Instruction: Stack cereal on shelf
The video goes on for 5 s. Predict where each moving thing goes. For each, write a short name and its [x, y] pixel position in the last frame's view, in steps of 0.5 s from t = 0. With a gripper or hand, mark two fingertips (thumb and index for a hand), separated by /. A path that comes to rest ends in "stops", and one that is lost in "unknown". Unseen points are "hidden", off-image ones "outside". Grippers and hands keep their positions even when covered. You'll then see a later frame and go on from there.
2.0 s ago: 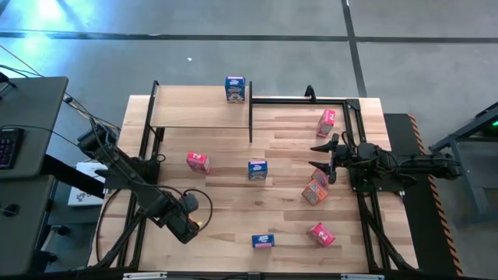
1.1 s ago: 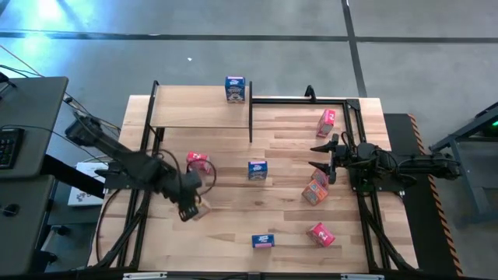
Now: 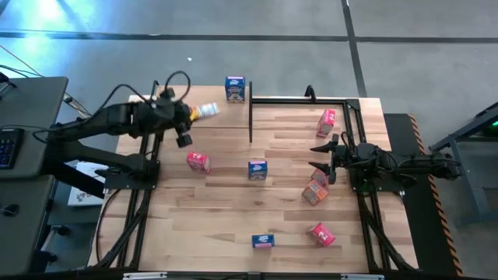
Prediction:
orange cereal box: [205, 111] [202, 81] [199, 81] [199, 84] stops
human hand: outside outside outside outside [142, 278]/[148, 266] [142, 278]/[148, 262] [142, 277]/[148, 259] [142, 276]/[148, 256] [142, 275]/[147, 254] outside outside
robot's left gripper: [195, 109]/[198, 116] [193, 79]/[196, 87] [193, 79]/[195, 86] [197, 83]/[197, 90] [198, 87]/[198, 94] [199, 87]/[199, 95] [198, 84]/[198, 96] [199, 79]/[199, 91] [198, 76]/[198, 88] [197, 71]/[199, 83] [201, 75]/[203, 87]

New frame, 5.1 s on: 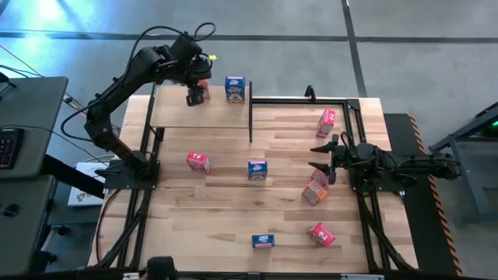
robot's left gripper: [203, 77]/[205, 89] [214, 94]/[215, 107] [222, 114]/[222, 127] [225, 134]/[224, 147] [219, 146]/[219, 159] [214, 153]/[215, 166] [212, 161]/[214, 174] [208, 168]/[210, 181] [209, 162]/[212, 175] [210, 158]/[213, 171] [210, 157]/[213, 171]
robot's right gripper: [308, 163]/[310, 151] [308, 163]/[310, 151] [308, 163]/[310, 151] [308, 163]/[310, 151] [308, 162]/[310, 151] [308, 165]/[309, 150] [308, 166]/[310, 149] [308, 166]/[310, 149] [313, 145]/[316, 133] [327, 127]/[329, 115] [311, 143]/[314, 134]

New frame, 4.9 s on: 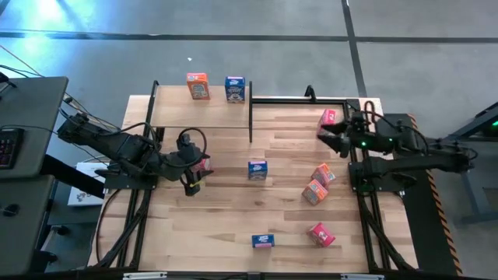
robot's left gripper: [210, 157]/[213, 171] [210, 157]/[213, 171] [210, 157]/[213, 171] [211, 150]/[215, 164] [216, 145]/[220, 158] [219, 144]/[222, 157] [219, 143]/[222, 158] [219, 143]/[222, 157] [219, 143]/[222, 157] [220, 140]/[223, 154] [219, 127]/[225, 139]
robot's right gripper: [316, 136]/[319, 127] [300, 169]/[307, 159] [303, 190]/[316, 179] [309, 212]/[324, 201] [316, 228]/[331, 215] [315, 234]/[330, 222] [316, 243]/[331, 231] [317, 243]/[328, 234] [320, 240]/[326, 235] [320, 240]/[326, 235] [313, 238]/[319, 232]

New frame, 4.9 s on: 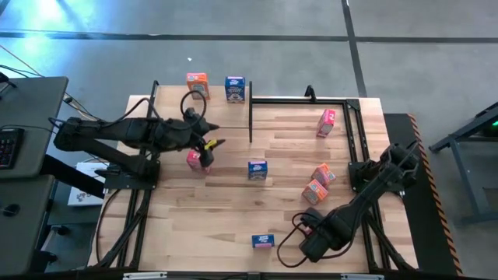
pink cereal box: [314, 233] [308, 222] [287, 199] [264, 170] [255, 168] [249, 166] [248, 166] stops
robot's left gripper: [219, 127]/[225, 140] [221, 133]/[224, 146] [222, 141]/[223, 156] [232, 150]/[232, 165] [242, 156]/[241, 170] [245, 159]/[244, 173] stops
robot's right gripper: [315, 239]/[321, 233] [309, 226]/[314, 219] [291, 203]/[295, 195] [273, 179]/[274, 170] [264, 174]/[264, 165] [259, 170]/[260, 162] [258, 171]/[258, 162] stops

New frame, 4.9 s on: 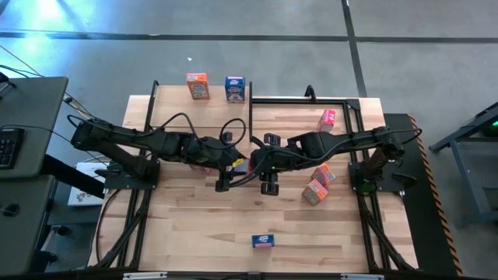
pink cereal box: [245, 166] [245, 166] [245, 165] [245, 164] [244, 163] [234, 157] [220, 148] [205, 139] [192, 129] [182, 118] [174, 109]
robot's left gripper: [246, 158]/[246, 172] [246, 160]/[246, 170] [246, 160]/[246, 170] [246, 160]/[246, 170] [246, 160]/[245, 170] [240, 154]/[239, 165] [221, 139]/[222, 149] [201, 133]/[202, 144] [187, 125]/[189, 135] [177, 114]/[182, 122] [168, 107]/[176, 113]
robot's right gripper: [255, 172]/[255, 164] [255, 172]/[255, 163] [255, 172]/[256, 163] [254, 170]/[256, 159] [256, 175]/[258, 158] [268, 159]/[271, 140] [288, 148]/[292, 129] [303, 151]/[306, 134] [310, 157]/[313, 143] [315, 159]/[317, 145] [315, 160]/[317, 147]

